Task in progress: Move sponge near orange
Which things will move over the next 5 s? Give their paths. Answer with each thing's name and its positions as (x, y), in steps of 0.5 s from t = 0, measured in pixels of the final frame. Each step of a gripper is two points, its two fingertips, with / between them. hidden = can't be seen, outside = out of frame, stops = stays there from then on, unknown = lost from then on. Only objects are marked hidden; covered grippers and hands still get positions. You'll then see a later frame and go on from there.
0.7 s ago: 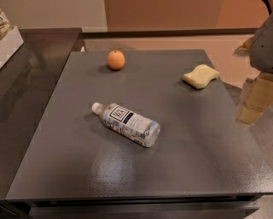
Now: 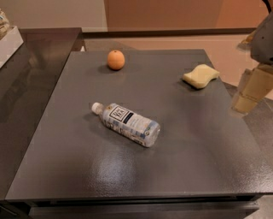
yellow sponge: (201, 77) (201, 77) (201, 77) (201, 77) (201, 77) (201, 77) (201, 77) (200, 77) (197, 75) (191, 69) (174, 60)
robot gripper with tan fingers: (236, 114)/(240, 46) (223, 104)/(234, 50) (209, 94)/(228, 55) (199, 87)/(222, 58) (195, 86)/(216, 61) (192, 86)/(211, 64) (191, 89)/(209, 66) (191, 92)/(205, 70) (193, 87)/(199, 71) (189, 79)/(191, 67) (173, 69)/(175, 58)

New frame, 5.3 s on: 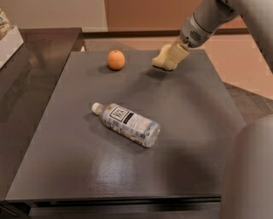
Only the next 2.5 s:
yellow sponge: (167, 58) (150, 59) (139, 61) (134, 63) stops
robot gripper with tan fingers: (167, 68)/(169, 56) (151, 69)/(152, 57) (141, 70)/(141, 59) (136, 72)/(136, 61) (136, 73)/(136, 62) (135, 76)/(138, 60)

